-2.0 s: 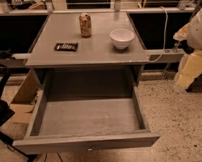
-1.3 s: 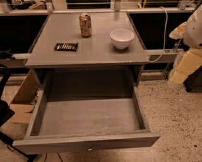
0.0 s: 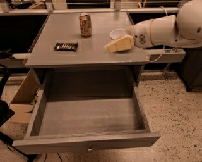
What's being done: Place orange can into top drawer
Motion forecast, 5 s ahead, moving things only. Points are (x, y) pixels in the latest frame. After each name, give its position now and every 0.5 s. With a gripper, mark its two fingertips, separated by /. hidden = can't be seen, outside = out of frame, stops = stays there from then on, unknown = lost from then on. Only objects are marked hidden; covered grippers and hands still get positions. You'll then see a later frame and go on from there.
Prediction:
orange can: (86, 25) (86, 25) (86, 25) (86, 25) (86, 25) (86, 25) (86, 25) (86, 25) (86, 25) (86, 23) (93, 19)
robot gripper: (105, 49)/(126, 29) (101, 48)/(124, 29) (92, 44)/(113, 25) (82, 37)/(101, 19) (74, 32)/(91, 16) (70, 28)/(85, 14) (72, 26)/(85, 15) (73, 24)/(84, 16) (77, 22)/(82, 17) (78, 19)/(82, 14) (86, 14)/(90, 9)

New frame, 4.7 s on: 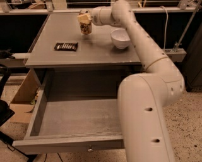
orange can: (86, 22) (97, 17) (113, 24) (131, 38) (149, 52) (144, 56) (130, 68) (108, 83) (95, 96) (93, 100) (92, 101)
robot gripper: (78, 18)/(82, 13) (90, 13)/(95, 7) (106, 21)/(111, 13) (123, 35)/(129, 26) (141, 50)/(148, 39) (136, 54)/(143, 43) (122, 66)/(128, 55) (100, 83)/(106, 71) (87, 96)/(93, 84) (85, 100)/(91, 88) (85, 101)/(91, 90)

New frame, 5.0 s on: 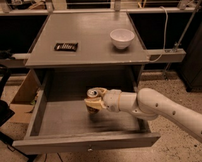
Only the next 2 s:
orange can: (92, 101) (92, 102) (106, 106) (121, 109) (122, 107)
robot gripper: (85, 101)/(91, 90) (83, 104)/(91, 90) (83, 110)/(95, 87) (86, 110)/(101, 79) (95, 97)/(108, 63)

